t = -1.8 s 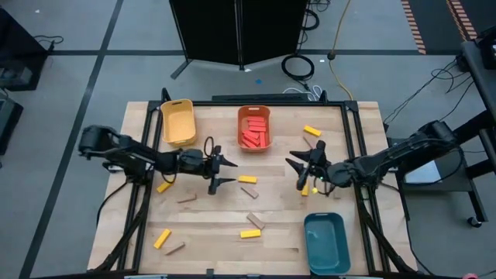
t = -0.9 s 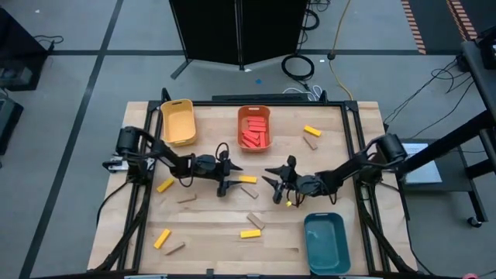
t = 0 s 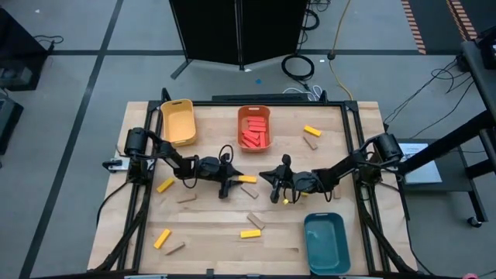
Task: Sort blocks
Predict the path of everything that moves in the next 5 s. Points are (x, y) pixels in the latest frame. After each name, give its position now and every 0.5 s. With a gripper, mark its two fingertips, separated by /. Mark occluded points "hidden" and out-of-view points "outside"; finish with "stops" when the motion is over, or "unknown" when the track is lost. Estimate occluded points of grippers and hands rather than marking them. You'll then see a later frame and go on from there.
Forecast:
yellow block: (247, 179) (239, 173) (197, 142) (181, 131) (182, 135) (183, 138) (182, 141) (179, 143) (176, 145) stops
yellow bin: (178, 122) (178, 122) (178, 122) (179, 123) (180, 125) (181, 126) (179, 129) (176, 131) (172, 134) stops
robot's left gripper: (243, 175)/(242, 182) (235, 170)/(235, 174) (188, 134)/(191, 136) (172, 132)/(179, 133) (174, 131)/(183, 135) (209, 145)/(213, 154) (221, 167)/(224, 177) (214, 141)/(220, 145) (207, 148)/(210, 149) (201, 161)/(202, 162) (186, 158)/(186, 158)

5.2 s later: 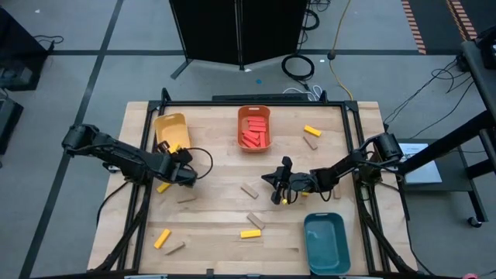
yellow block: (250, 233) (250, 233) (250, 233) (250, 233) (250, 233) (250, 233) (250, 233) (250, 233) (250, 232) (251, 231) (248, 223)
robot's left gripper: (178, 158)/(178, 158) (169, 152)/(169, 152) (168, 148)/(168, 148) (196, 163)/(196, 163) (229, 219)/(229, 219) (239, 226)/(238, 234) (244, 225)/(242, 242) (249, 224)/(247, 240) (246, 221)/(244, 236) (245, 224)/(244, 232) (245, 225)/(244, 230)

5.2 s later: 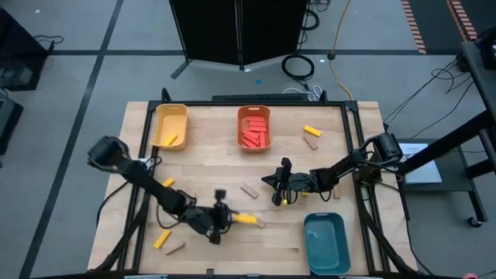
yellow block: (246, 219) (211, 160) (178, 123) (172, 122) hidden hidden (172, 131) stops
robot's left gripper: (239, 214)/(239, 219) (203, 154)/(204, 158) (168, 123)/(170, 126) (163, 126)/(166, 130) (163, 126)/(166, 133) (159, 129)/(164, 140) (171, 164)/(176, 173) (168, 175)/(174, 185) (165, 175)/(170, 185) (168, 179)/(171, 189) (171, 182)/(172, 185)
robot's right gripper: (262, 179)/(262, 179) (262, 179)/(262, 179) (264, 169)/(264, 169) stops

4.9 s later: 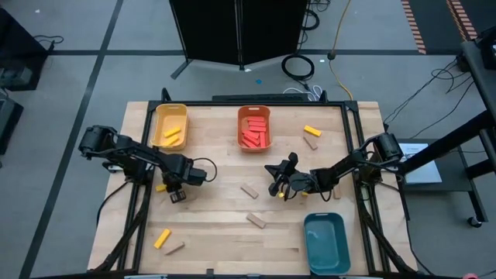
yellow block: (165, 186) (178, 176) hidden hidden (177, 121) stops
robot's left gripper: (170, 182)/(171, 186) (183, 173)/(184, 177) (185, 143)/(186, 148) (176, 120)/(179, 123) (170, 119)/(175, 123) (168, 120)/(175, 126) (200, 133)/(205, 141) (222, 171)/(222, 181) stops
robot's right gripper: (265, 166)/(265, 166) (265, 166)/(265, 166) (265, 166)/(265, 166) (265, 166)/(265, 166) (265, 166)/(265, 166) (265, 166)/(265, 166) (258, 170)/(258, 170) (276, 180)/(276, 180) (305, 188)/(309, 185) (297, 191)/(308, 186) (300, 190)/(304, 188)

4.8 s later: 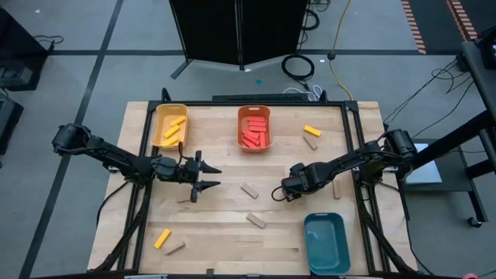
yellow block: hidden hidden (246, 191) (241, 186) (237, 182) (237, 175) (237, 167) (213, 138) (185, 118) hidden hidden
robot's left gripper: (221, 173)/(221, 183) (222, 173)/(221, 183) (228, 175)/(226, 184) (234, 179)/(231, 189) (237, 177)/(235, 187) (243, 173)/(241, 184) (243, 172)/(243, 176) (224, 136)/(226, 140) (172, 110)/(176, 112) (171, 120)/(177, 122) (170, 119)/(177, 122)
robot's right gripper: (298, 191)/(307, 187) (293, 189)/(295, 188) (246, 195)/(248, 191) (238, 194)/(238, 189) (237, 189)/(237, 184) (237, 181)/(239, 177) (238, 182)/(239, 176) (252, 179)/(254, 169) (254, 174)/(256, 165) stops

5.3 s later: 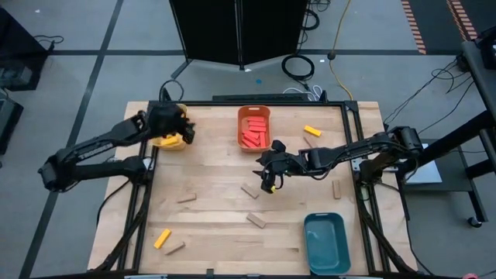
yellow block: (312, 131) hidden (312, 131) hidden hidden hidden hidden hidden (311, 131) (308, 127) (306, 122)
robot's left gripper: (189, 120)/(194, 124) (209, 138)/(211, 144) (207, 126)/(209, 133) (206, 123)/(209, 130) (207, 127)/(210, 134) (207, 131)/(210, 138) (207, 131)/(210, 138) (207, 132)/(210, 139) (207, 132)/(210, 138) (208, 133)/(210, 139) (211, 140)/(212, 148)
robot's right gripper: (253, 171)/(256, 161) (278, 139)/(285, 134) (301, 127)/(308, 123) (305, 130)/(311, 124) (313, 132)/(321, 128) (317, 130)/(319, 130) (318, 134)/(322, 131) (315, 136)/(322, 129) (315, 136)/(320, 131) (314, 137)/(316, 135) (293, 127)/(295, 125)

